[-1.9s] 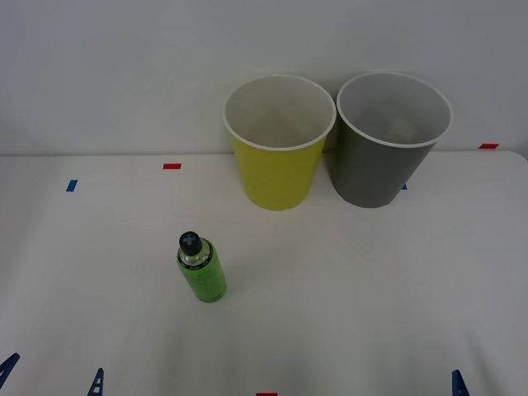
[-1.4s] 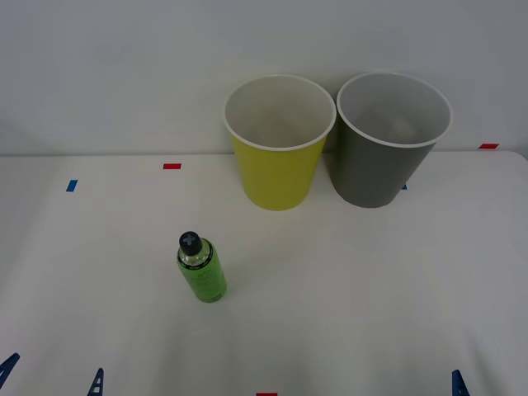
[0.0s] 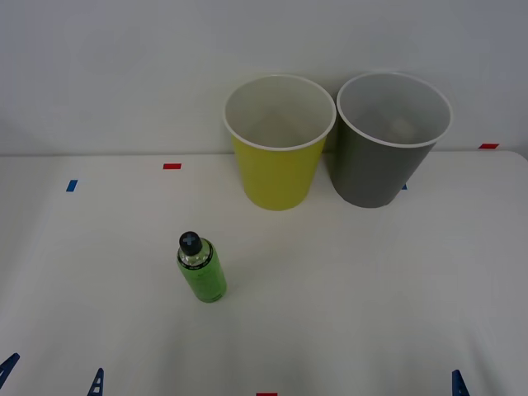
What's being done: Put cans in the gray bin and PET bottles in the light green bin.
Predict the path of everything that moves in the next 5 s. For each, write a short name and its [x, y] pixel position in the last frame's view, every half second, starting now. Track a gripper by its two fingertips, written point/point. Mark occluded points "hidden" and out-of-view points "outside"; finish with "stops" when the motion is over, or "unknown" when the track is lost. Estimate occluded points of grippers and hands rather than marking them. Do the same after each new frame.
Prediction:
robot's left gripper: [97, 373]/[19, 358] [97, 373]/[19, 358] [98, 373]/[21, 358] [112, 384]/[41, 360] [147, 362]/[94, 324] [176, 340]/[127, 298] [198, 322]/[154, 279] [212, 302]/[169, 262] [223, 283]/[181, 246] [237, 273]/[195, 236] [232, 264]/[206, 241]

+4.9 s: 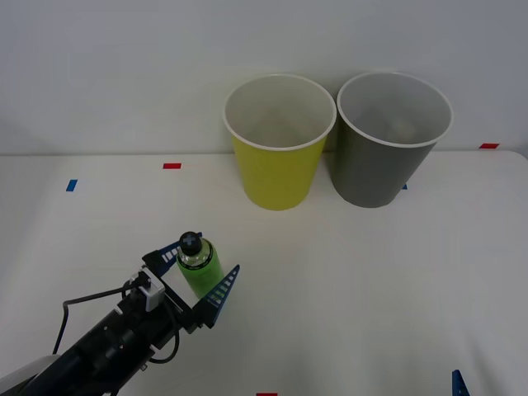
green PET bottle with black cap: [201, 268] [206, 271] [207, 270] [211, 262] [202, 242] [161, 209] [111, 170] [104, 110] [118, 39] [165, 13] [227, 6]
robot's left gripper: [236, 268]/[201, 237] [224, 257]/[215, 249] [224, 257]/[216, 250] [232, 251]/[224, 243] [226, 230]/[217, 223] [190, 201]/[180, 192] [138, 161]/[127, 151] [131, 98]/[118, 90] [147, 17]/[134, 12] outside outside

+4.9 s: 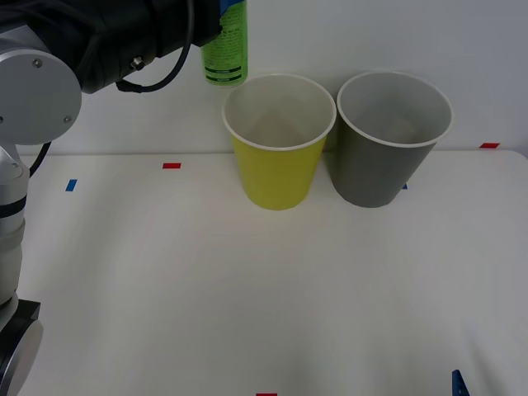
green PET bottle with black cap: [221, 6] [263, 8] [285, 17] [289, 25] [289, 105] [283, 153] [279, 163] stops
robot's left gripper: outside outside outside outside [326, 1]/outside outside [270, 10]/outside [221, 67]/[163, 43] [176, 99]/[114, 76] [154, 128]/[88, 106] [133, 183]/[67, 165]

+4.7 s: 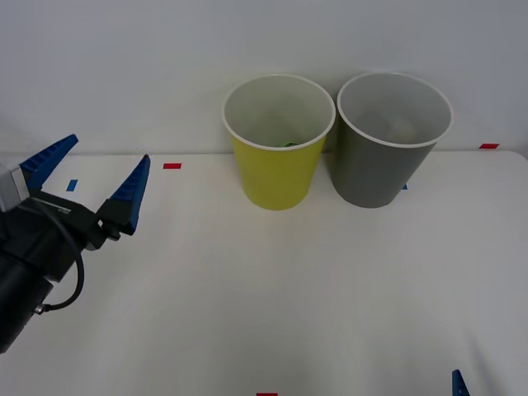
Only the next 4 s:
robot's left gripper: [144, 160]/[77, 141] [124, 202]/[55, 184] [113, 264]/[43, 247] [107, 316]/[36, 298] [92, 356]/[14, 343] [86, 387]/[5, 377] stops

